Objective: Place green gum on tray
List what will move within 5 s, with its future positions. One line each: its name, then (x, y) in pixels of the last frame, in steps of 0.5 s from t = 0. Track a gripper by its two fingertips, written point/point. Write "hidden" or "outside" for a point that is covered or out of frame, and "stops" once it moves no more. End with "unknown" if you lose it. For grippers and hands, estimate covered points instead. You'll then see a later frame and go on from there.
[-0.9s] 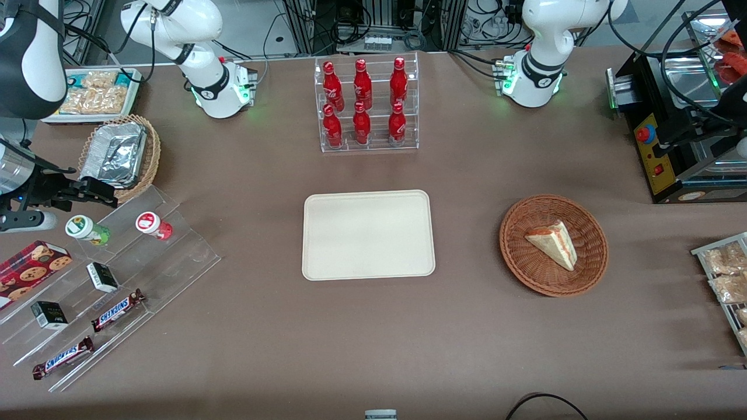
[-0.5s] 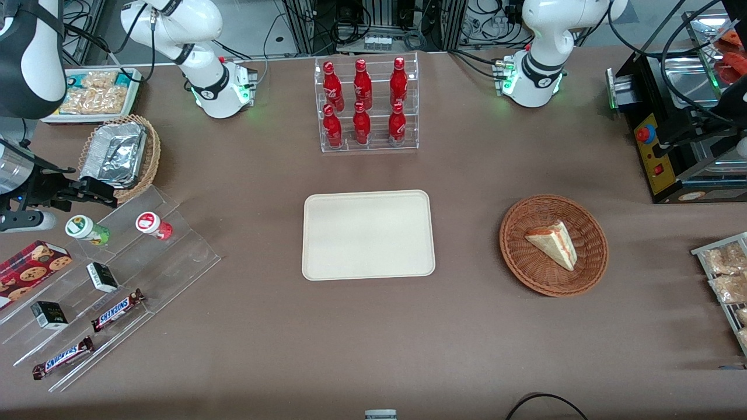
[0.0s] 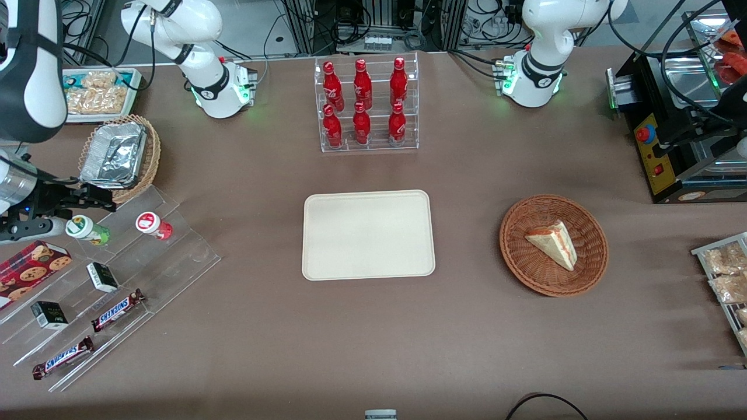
green gum bottle with white lid: (86, 230) (86, 230) (86, 230) (86, 230) (86, 230) (94, 230) (106, 231) (145, 231) (203, 230) (262, 230) (310, 237)
gripper: (74, 216)/(114, 209) (56, 229)/(94, 213) (57, 237)/(90, 212) (60, 241)/(90, 216) (67, 241)/(95, 217) (74, 237)/(92, 222) (82, 238)/(101, 223) (124, 234)/(144, 222) (185, 224)/(208, 217) (246, 225)/(268, 224) (300, 235)/(320, 238)

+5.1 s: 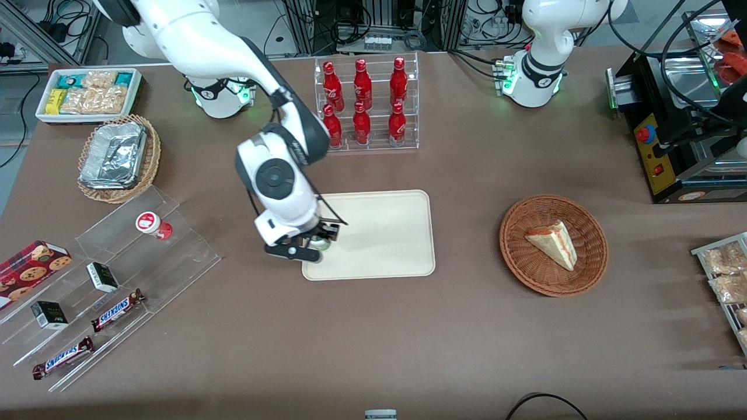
green gum bottle with white lid: (320, 239) (352, 239) hidden hidden hidden hidden hidden (366, 230) stops
gripper: (309, 236)/(329, 240) (342, 237)/(361, 242) (356, 229)/(375, 233) (358, 228)/(377, 232) (358, 229)/(377, 233) (353, 227)/(383, 233) (342, 227)/(374, 230) (293, 226)/(329, 225) (232, 232)/(270, 229) (155, 234)/(193, 230) (96, 217)/(133, 217)

